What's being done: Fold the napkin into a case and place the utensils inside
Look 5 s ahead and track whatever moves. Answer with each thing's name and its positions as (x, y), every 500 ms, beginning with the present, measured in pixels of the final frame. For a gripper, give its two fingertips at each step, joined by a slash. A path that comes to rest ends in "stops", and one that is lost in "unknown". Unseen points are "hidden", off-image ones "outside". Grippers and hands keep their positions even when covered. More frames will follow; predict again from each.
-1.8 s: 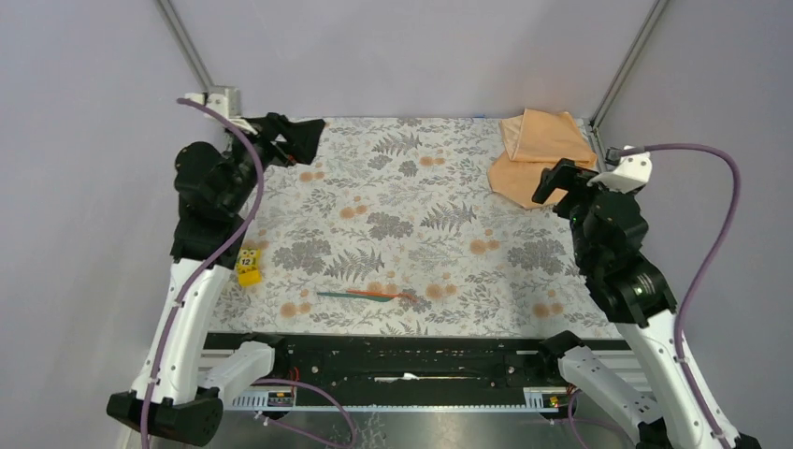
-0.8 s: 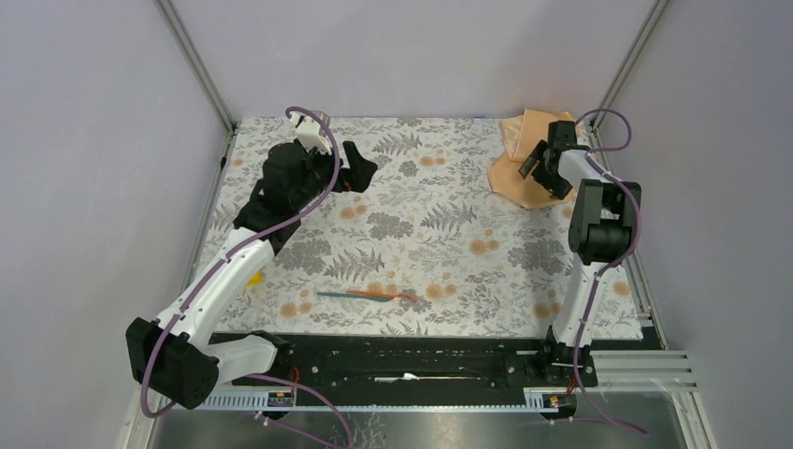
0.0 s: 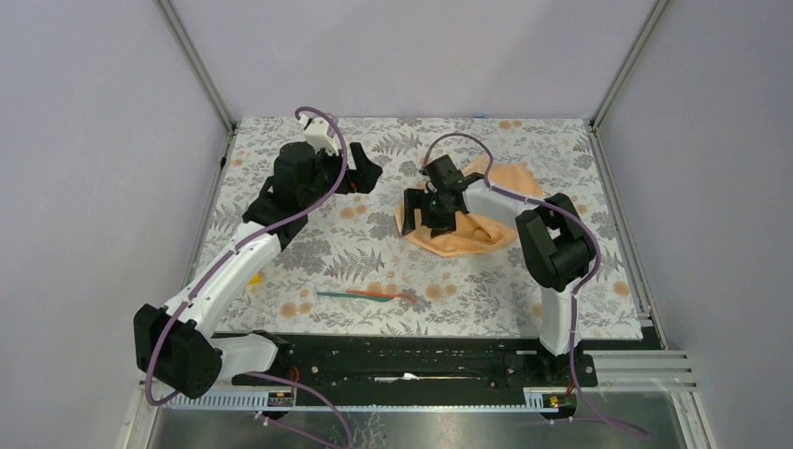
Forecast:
peach cloth napkin: (470, 212) (470, 212) (470, 212) (470, 212) (470, 212) (447, 180) (453, 203) (458, 213) stops
robot's left gripper: (349, 166)/(381, 169) (341, 172)/(374, 169) (374, 205)/(402, 202) (392, 204)/(416, 201) (399, 205)/(406, 205) (375, 157)/(375, 157) (359, 201)/(359, 201) (367, 237)/(367, 237) (357, 236)/(374, 227) (352, 225)/(377, 212) (346, 237)/(374, 226)
robot's right gripper: (405, 232)/(432, 233) (473, 156)/(505, 161) (499, 169)/(524, 175) (495, 175)/(523, 182) (498, 174)/(519, 179) (513, 150)/(513, 150) (564, 218)/(564, 218) (499, 177)/(529, 182) (459, 176)/(487, 177) (481, 194)/(481, 194) (493, 252)/(505, 254)

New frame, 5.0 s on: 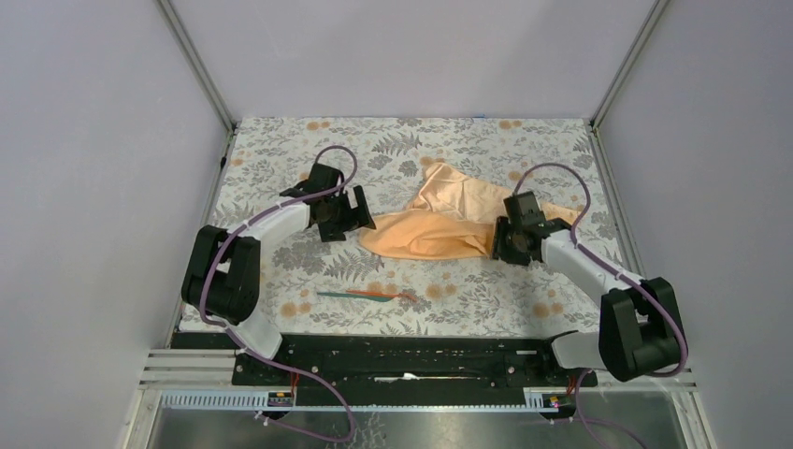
peach cloth napkin: (461, 218) (461, 218) (467, 223) (469, 229) (470, 232) (470, 232) (470, 232) (474, 227) (471, 207) (463, 187) (474, 225)
robot's left gripper: (346, 238)/(374, 227) (353, 230)/(383, 223) (353, 229)/(384, 224) (353, 226)/(383, 220) (353, 226)/(383, 220) (351, 229)/(381, 226) (359, 224)/(381, 222) (373, 219)/(373, 219) (341, 128)/(341, 128) (343, 68)/(343, 68) (395, 131)/(395, 131)
robot's right gripper: (492, 256)/(507, 259) (482, 204)/(513, 211) (482, 260)/(499, 264) (488, 254)/(515, 265) (516, 244)/(537, 260) (518, 250)/(531, 261) (521, 254)/(522, 255) (522, 242)/(522, 242) (584, 162)/(584, 162) (626, 116)/(626, 116) (565, 149)/(565, 149)

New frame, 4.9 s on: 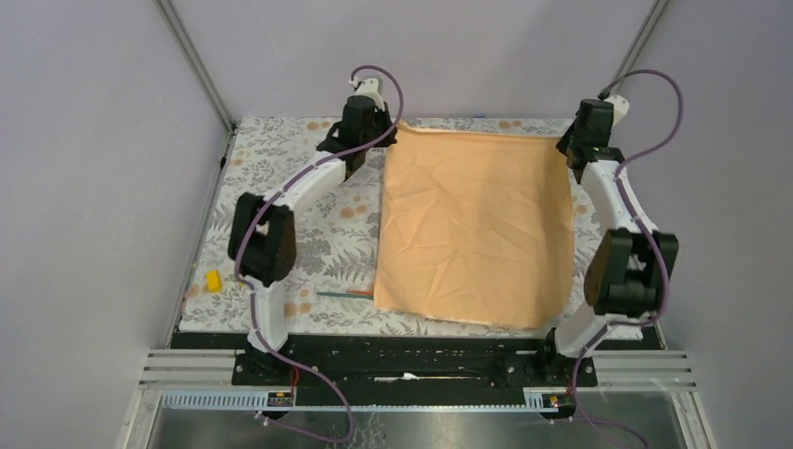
peach cloth napkin: (476, 227) (465, 207) stops
orange plastic fork: (384, 295) (382, 279) (382, 279) (382, 279) (382, 279) (382, 279) (383, 280) (388, 287) (388, 287) (388, 289) (389, 296)
robot's left gripper: (393, 128)/(393, 128) (379, 129)/(407, 126) (360, 169)/(388, 157) (351, 245)/(377, 235) (356, 257)/(383, 248) (375, 269)/(391, 265) (383, 275)/(401, 274) (380, 284)/(398, 284) (381, 279)/(400, 280) (398, 279)/(415, 279) (392, 289)/(411, 290)
robot's right gripper: (571, 143)/(571, 143) (545, 141)/(570, 150) (458, 195)/(485, 201) (429, 248)/(457, 251) (440, 229)/(470, 230) (443, 228)/(474, 228) (444, 229)/(475, 229) (445, 240)/(475, 239) (450, 252)/(481, 252) (484, 245)/(515, 252) (512, 261)/(542, 275)

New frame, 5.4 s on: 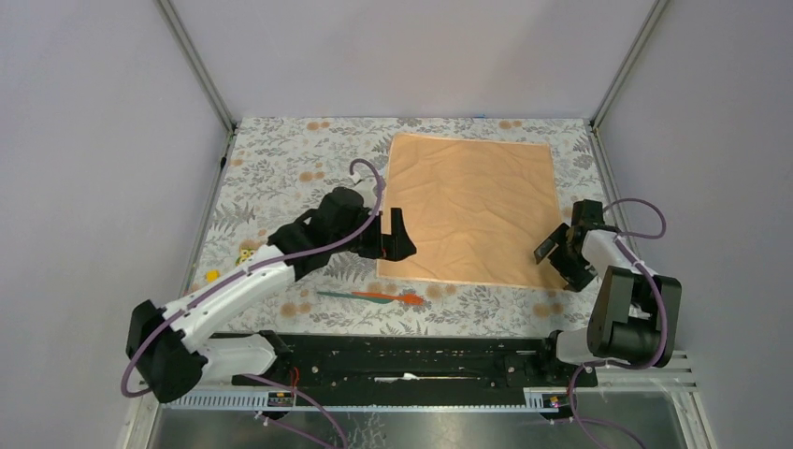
robot's left gripper: (385, 245)/(415, 249) (357, 232)/(390, 235) (371, 242)/(404, 243) (383, 244)/(415, 247) (377, 219)/(408, 225) (381, 223)/(413, 232) (382, 224)/(413, 234) (381, 226)/(413, 236) (382, 247)/(414, 248) (374, 272)/(392, 260) (378, 281)/(391, 270)
robot's right gripper: (540, 263)/(565, 286) (496, 235)/(529, 243) (490, 245)/(523, 253) (559, 262)/(583, 286) (568, 279)/(579, 290) (562, 285)/(572, 295) (561, 285)/(569, 293) (563, 287)/(563, 287) (564, 283)/(564, 283) (570, 274)/(570, 274) (568, 272)/(568, 272)

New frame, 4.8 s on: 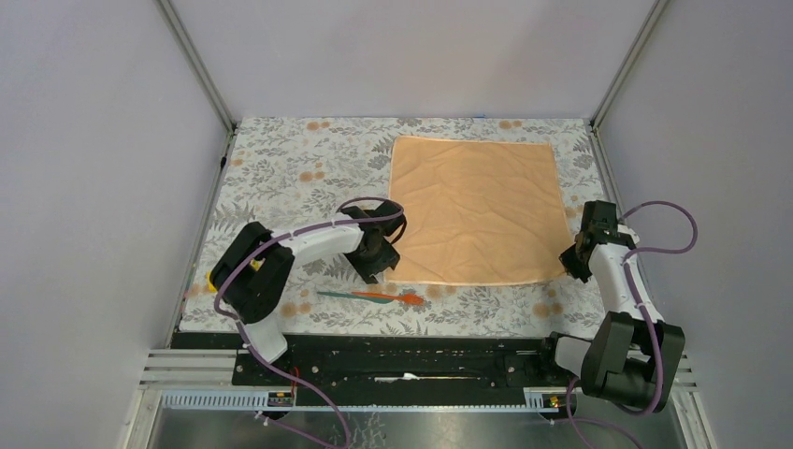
peach cloth napkin: (477, 212) (477, 212) (476, 211) (474, 210) (473, 210) (473, 211) (472, 212) (464, 204) (454, 193) (446, 188) (447, 202)
robot's left gripper: (375, 280)/(390, 269) (381, 283)/(393, 273) (383, 283)/(392, 275) (388, 275)/(388, 275) (370, 284)/(387, 272) (370, 282)/(387, 268) (373, 282)/(380, 276) (377, 276)/(377, 276) (377, 206)/(377, 206) (304, 104)/(304, 104) (357, 93)/(357, 93)
robot's right gripper: (569, 272)/(569, 272) (566, 272)/(566, 272) (565, 272)/(565, 272) (564, 271)/(564, 271) (562, 267)/(562, 267) (560, 267)/(560, 267) (557, 267)/(557, 267) (550, 264)/(550, 264) (543, 221)/(543, 221) (607, 148)/(607, 148) (563, 128)/(563, 128)

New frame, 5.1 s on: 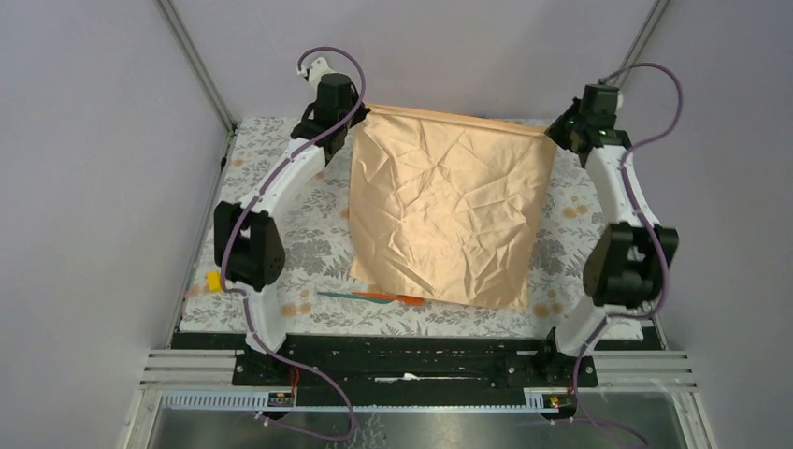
peach cloth napkin: (447, 205) (437, 179) (437, 185) (437, 189) (437, 190) (437, 191) (436, 192) stops
robot's left gripper: (358, 103)/(358, 103) (360, 127)/(360, 127) (362, 182)/(362, 182) (355, 201)/(355, 201) (349, 205)/(349, 205) (349, 204)/(349, 204) (348, 205)/(348, 205) (349, 201)/(349, 201) (346, 206)/(346, 206) (345, 211)/(345, 211) (345, 216)/(345, 216)
robot's right gripper: (550, 131)/(550, 131) (526, 143)/(526, 143) (517, 196)/(517, 196) (518, 209)/(518, 209) (513, 219)/(513, 219) (511, 224)/(511, 224) (510, 228)/(511, 229) stops

